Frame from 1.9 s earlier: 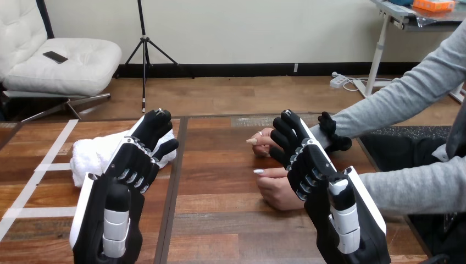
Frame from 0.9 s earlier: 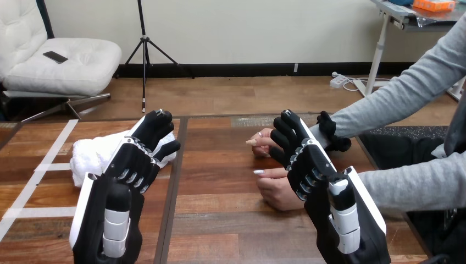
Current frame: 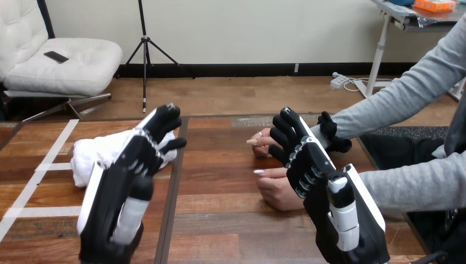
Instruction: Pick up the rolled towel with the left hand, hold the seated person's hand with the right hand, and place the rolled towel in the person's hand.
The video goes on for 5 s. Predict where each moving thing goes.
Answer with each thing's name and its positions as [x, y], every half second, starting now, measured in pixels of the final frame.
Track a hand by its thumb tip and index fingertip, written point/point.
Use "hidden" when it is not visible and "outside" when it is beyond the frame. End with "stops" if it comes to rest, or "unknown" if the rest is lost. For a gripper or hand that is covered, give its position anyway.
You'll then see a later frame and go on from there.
left robot hand: [145, 177]/[174, 106] [154, 154]/[176, 89] [163, 129]/[179, 73] [171, 105]/[181, 59] [178, 90]/[183, 53] [184, 79]/[182, 51] [186, 69]/[177, 49] [188, 61]/[172, 47] [189, 57]/[169, 47] [190, 55]/[162, 44] [189, 74]/[154, 53]
right robot hand: [336, 174]/[285, 109] [332, 172]/[283, 109] [328, 171]/[280, 109] [327, 170]/[278, 109] [326, 172]/[277, 111] [325, 172]/[277, 112] [325, 173]/[276, 113] [325, 174]/[274, 114] [328, 172]/[276, 113] [336, 168]/[282, 108] [336, 167]/[282, 106]

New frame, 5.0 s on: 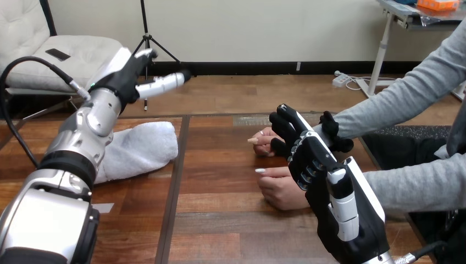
left robot hand: [189, 74]/[154, 53] [178, 102]/[142, 74] [172, 109]/[134, 81] [165, 116]/[126, 88] [159, 123]/[118, 95] [156, 131]/[114, 104] [156, 131]/[113, 104] [158, 132]/[114, 105] [160, 137]/[115, 109] [162, 144]/[117, 116] [165, 147]/[118, 118]
right robot hand: [336, 167]/[282, 106] [336, 167]/[282, 105] [337, 168]/[282, 105] [337, 168]/[283, 104] [337, 168]/[283, 104] [339, 168]/[283, 105] [341, 169]/[284, 106] [345, 170]/[284, 107] [351, 173]/[287, 109] [352, 176]/[289, 112] [356, 175]/[291, 108]

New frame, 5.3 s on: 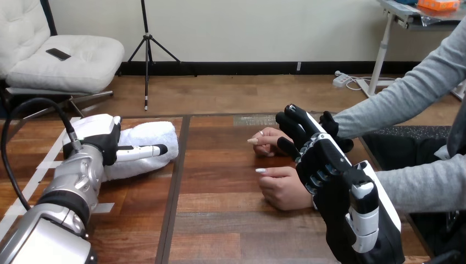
left robot hand: [167, 149]/[119, 119] [170, 149]/[122, 119] [171, 154]/[126, 123] [171, 157]/[128, 126] [171, 157]/[128, 126] [170, 159]/[129, 127] [170, 159]/[130, 128] [170, 160]/[131, 128] [170, 161]/[132, 129] stops
right robot hand: [358, 175]/[291, 106] [361, 177]/[291, 105] [363, 179]/[292, 105] [363, 180]/[292, 105] [362, 180]/[291, 105] [363, 181]/[292, 104] [364, 183]/[293, 104] [366, 184]/[295, 103] [368, 186]/[296, 103] stops

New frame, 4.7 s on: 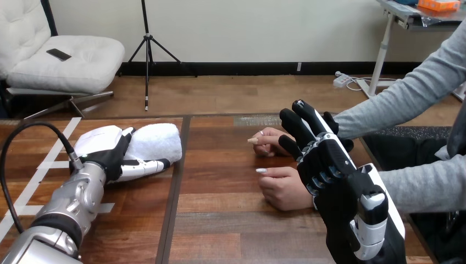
left robot hand: [170, 163]/[134, 130] [170, 165]/[134, 130] [171, 163]/[136, 129] [174, 160]/[140, 128] [176, 160]/[143, 129] [175, 162]/[143, 131] [175, 164]/[143, 131] [173, 169]/[141, 132] [167, 176]/[141, 131] [164, 176]/[139, 131] [165, 168]/[139, 132]

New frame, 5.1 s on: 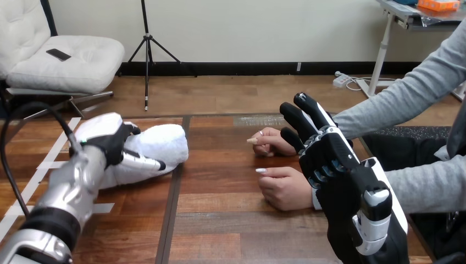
left robot hand: [165, 166]/[139, 132] [159, 164]/[139, 126] [151, 175]/[140, 130] [146, 183]/[141, 132] [151, 185]/[142, 131] [159, 180]/[143, 129] [163, 178]/[143, 126] [160, 180]/[142, 128] [151, 183]/[138, 131] [143, 184]/[134, 133] [142, 183]/[134, 133]

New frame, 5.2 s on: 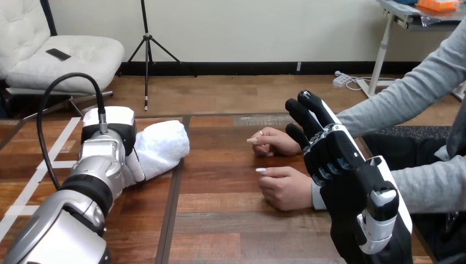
rolled white towel: [141, 158] [142, 163] stops
left robot hand: [142, 182]/[134, 133] [140, 183]/[132, 134] [141, 184]/[131, 135] [142, 184]/[130, 136] [147, 183]/[131, 136] [153, 180]/[133, 136] [159, 176]/[134, 135] [165, 173]/[135, 134] [166, 172]/[134, 134] [163, 170]/[133, 132] [160, 167]/[131, 129]
right robot hand: [382, 185]/[304, 91] [382, 185]/[304, 91] [384, 185]/[304, 90] [390, 185]/[307, 87] [392, 186]/[308, 88] stops

